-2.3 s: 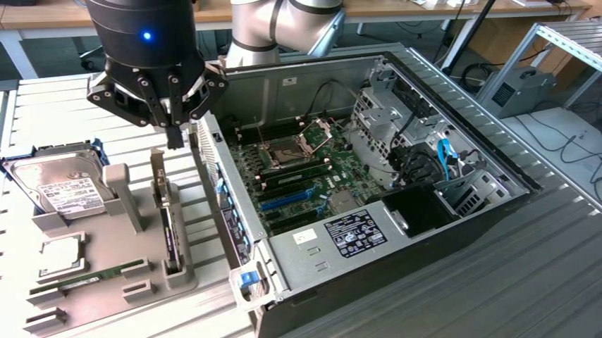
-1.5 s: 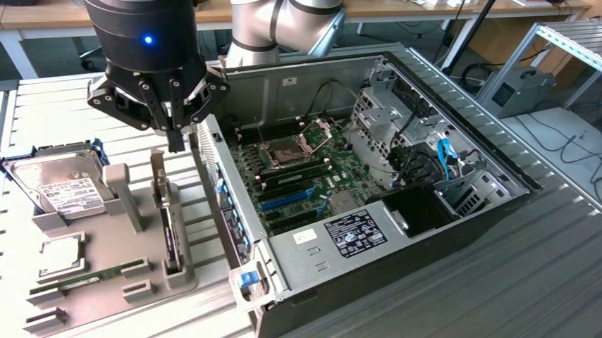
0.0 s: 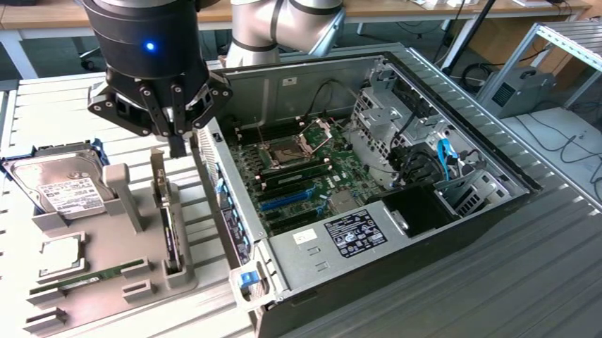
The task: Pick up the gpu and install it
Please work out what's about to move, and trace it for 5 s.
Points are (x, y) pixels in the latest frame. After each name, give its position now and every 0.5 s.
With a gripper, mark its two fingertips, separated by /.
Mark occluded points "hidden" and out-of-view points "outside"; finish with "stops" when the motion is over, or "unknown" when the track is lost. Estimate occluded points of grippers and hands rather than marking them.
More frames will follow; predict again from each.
gripper: (181, 152)/(180, 152) (181, 154)/(181, 154) (182, 157)/(181, 157) (183, 159)/(182, 159) (183, 161)/(183, 161) (184, 164)/(183, 164) (185, 166)/(184, 166) (186, 169)/(185, 169) (186, 172)/(186, 172) (187, 174)/(186, 174) (188, 177)/(187, 178)

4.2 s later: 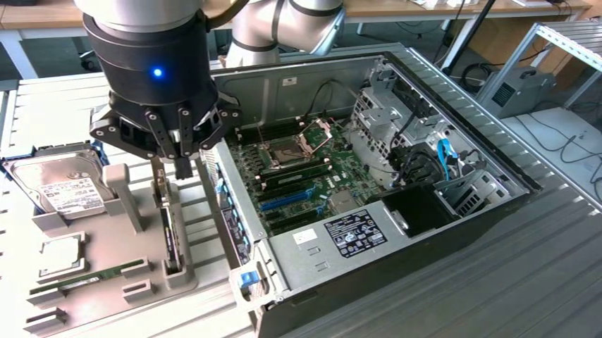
gripper: (187, 173)/(186, 173) (187, 175)/(187, 176) (188, 179)/(188, 179) (189, 181)/(188, 181) (189, 181)/(188, 181) (189, 181)/(188, 181) (200, 179)/(177, 183) (203, 179)/(172, 185) (203, 180)/(172, 187) stops

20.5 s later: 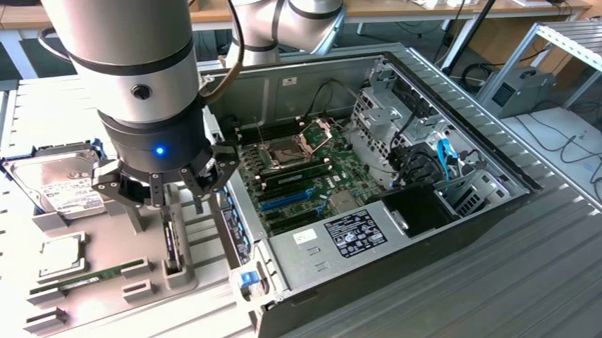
gripper: (199, 209)/(171, 215) (196, 209)/(168, 215) (193, 208)/(165, 215) (189, 208)/(162, 214) (187, 208)/(159, 214) (184, 209)/(156, 215) (182, 209)/(155, 216) (181, 210)/(154, 216) (180, 210)/(152, 216) stops

